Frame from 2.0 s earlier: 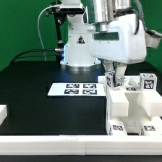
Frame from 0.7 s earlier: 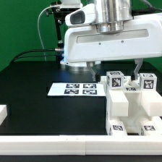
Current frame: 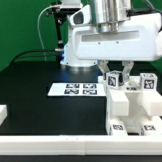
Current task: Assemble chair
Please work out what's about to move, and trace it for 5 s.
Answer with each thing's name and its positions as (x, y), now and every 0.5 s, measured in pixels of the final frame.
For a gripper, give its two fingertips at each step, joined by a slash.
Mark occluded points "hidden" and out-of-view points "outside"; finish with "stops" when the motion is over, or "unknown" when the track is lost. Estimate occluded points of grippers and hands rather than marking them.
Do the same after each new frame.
gripper: (110, 80)/(122, 81) (115, 79)/(117, 81) (114, 79)/(117, 83) (102, 79)/(123, 82) (103, 82)/(127, 82) (110, 81)/(121, 82) (118, 80)/(120, 83) (118, 80)/(119, 85) (108, 79)/(125, 84) (106, 83)/(127, 86) (114, 83)/(120, 86)

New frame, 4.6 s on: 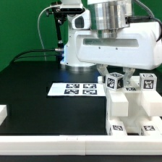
gripper: (108, 83)/(124, 86) (115, 83)/(120, 86) (117, 84)/(116, 87) (109, 81)/(123, 87) (103, 82)/(129, 85) (103, 85)/(132, 88) (110, 85)/(118, 87) (116, 85)/(117, 88) (118, 85)/(116, 89) (107, 82)/(123, 89) (103, 84)/(131, 86)

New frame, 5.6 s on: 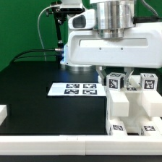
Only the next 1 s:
gripper: (109, 85)/(121, 86) (110, 84)/(116, 87) (111, 84)/(111, 88)

